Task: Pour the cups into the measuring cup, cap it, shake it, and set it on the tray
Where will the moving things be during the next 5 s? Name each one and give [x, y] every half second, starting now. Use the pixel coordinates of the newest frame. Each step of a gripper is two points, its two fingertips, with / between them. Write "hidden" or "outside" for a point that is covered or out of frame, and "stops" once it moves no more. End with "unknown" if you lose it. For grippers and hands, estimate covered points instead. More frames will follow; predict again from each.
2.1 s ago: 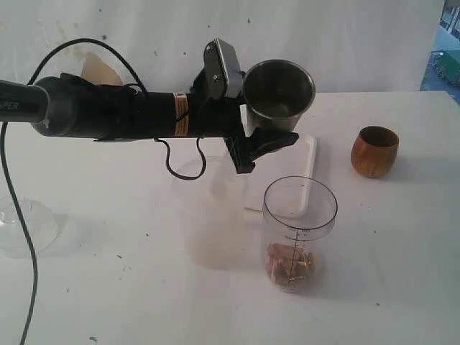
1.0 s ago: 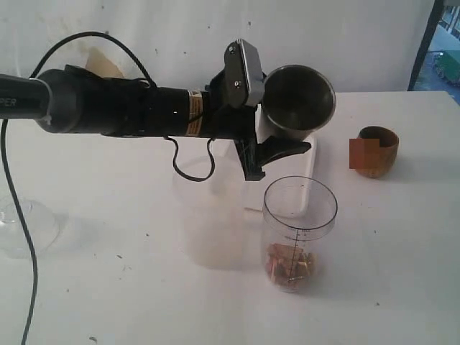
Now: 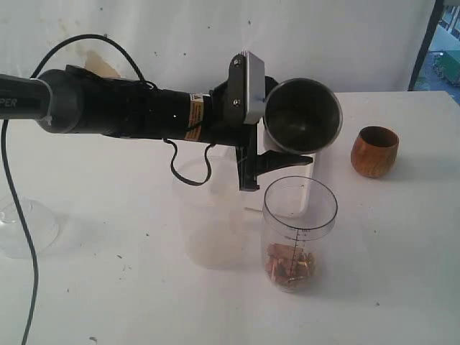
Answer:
stainless steel cup: [302, 116] [301, 123] [300, 128] [300, 130] [300, 132] [300, 136] [300, 139] [299, 143] [298, 146] [297, 145] [297, 140]
robot's left gripper: [310, 108]/[313, 160] [311, 109]/[312, 161] [310, 114]/[308, 167] [311, 114]/[308, 168] [312, 114]/[307, 168] [312, 114]/[306, 169] [314, 114]/[305, 169] [315, 114]/[304, 168] [316, 114]/[303, 168] [316, 108]/[303, 161] [316, 103]/[303, 156]

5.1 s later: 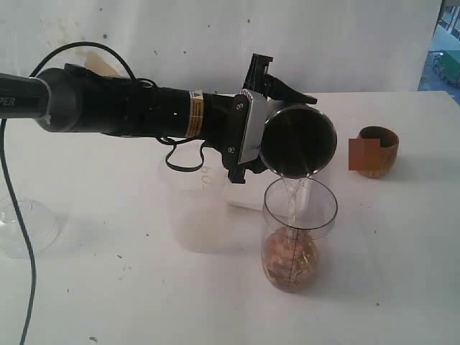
stainless steel cup: [297, 139] [271, 108] [244, 77] [214, 52] [172, 63] [154, 108] [154, 124] [155, 133] stops
robot's left gripper: [316, 103]/[302, 155] [313, 102]/[307, 157] [294, 85]/[317, 118] [209, 44]/[236, 58] [181, 62]/[203, 83] [162, 110]/[183, 130] [162, 119]/[184, 136] [162, 130]/[184, 147] [153, 132]/[184, 153] [149, 126]/[181, 148] [144, 134]/[177, 155]

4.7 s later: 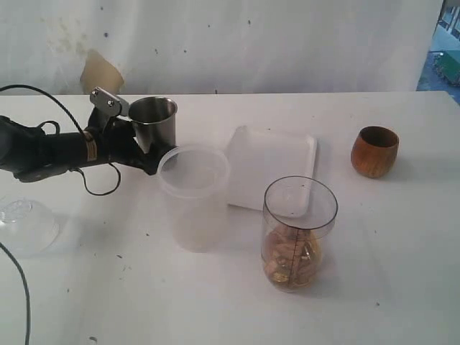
clear domed lid: [27, 227] [27, 227] [27, 227] [27, 227] [27, 227] [27, 226] [27, 223] [27, 220] [29, 204] [93, 132] [173, 117]
robot's left gripper: [146, 131]/[179, 153] [142, 139]/[175, 160] [113, 139]/[148, 159] [28, 116]/[86, 119] outside outside/[34, 206] outside/[37, 210] outside/[38, 210] [6, 193]/[39, 198] [47, 87]/[79, 94] [179, 60]/[214, 71]

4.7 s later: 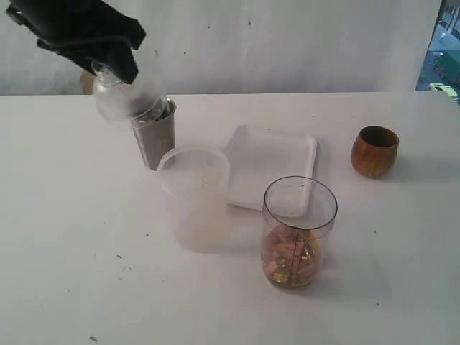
clear domed lid: [128, 96] [203, 131] [279, 166] [295, 184] [298, 200] [297, 203] [297, 205] [298, 207] [298, 206] [298, 205] [298, 203]
clear measuring cup: [297, 233] [297, 233] [297, 233] [296, 237] [294, 244] stops
robot's left gripper: [107, 68]/[139, 76] [218, 85]/[253, 100] [269, 134]/[306, 157] [284, 149]/[323, 172] [287, 166]/[321, 193] [284, 167]/[318, 194] [284, 167]/[318, 194] [290, 176]/[323, 204] [293, 177]/[324, 205] [297, 149]/[338, 186] [322, 118]/[322, 118]

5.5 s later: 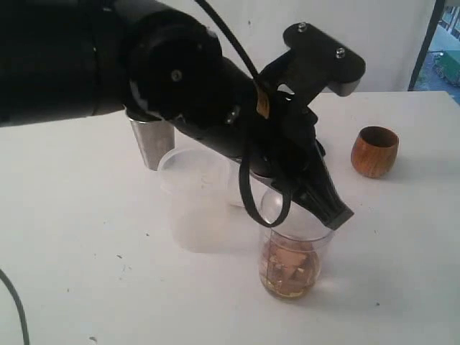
robot's left gripper: [321, 178]/[321, 178] [316, 173]/[316, 173] [292, 95]/[308, 113] [173, 90]/[188, 107] [77, 154]/[89, 174] [76, 158]/[88, 178] [77, 202]/[88, 221] [34, 228]/[48, 238] outside outside outside

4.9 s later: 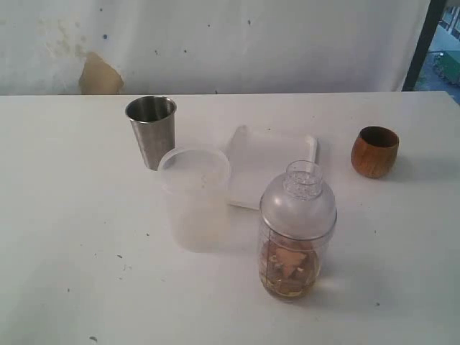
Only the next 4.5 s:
clear domed lid: [298, 203] [298, 203] [298, 203] [298, 203] [298, 203] [298, 203] [298, 203] [297, 199] [295, 192] [292, 185]
clear measuring cup: [295, 245] [295, 245] [295, 245] [295, 245] [295, 245] [295, 245] [295, 245] [293, 242] [291, 236] [289, 230]
robot's right gripper: outside outside outside outside [348, 229]/[424, 180] [303, 267]/[358, 214] [286, 265]/[332, 224] [270, 262]/[306, 218] [251, 247]/[285, 199] [253, 242]/[286, 198]

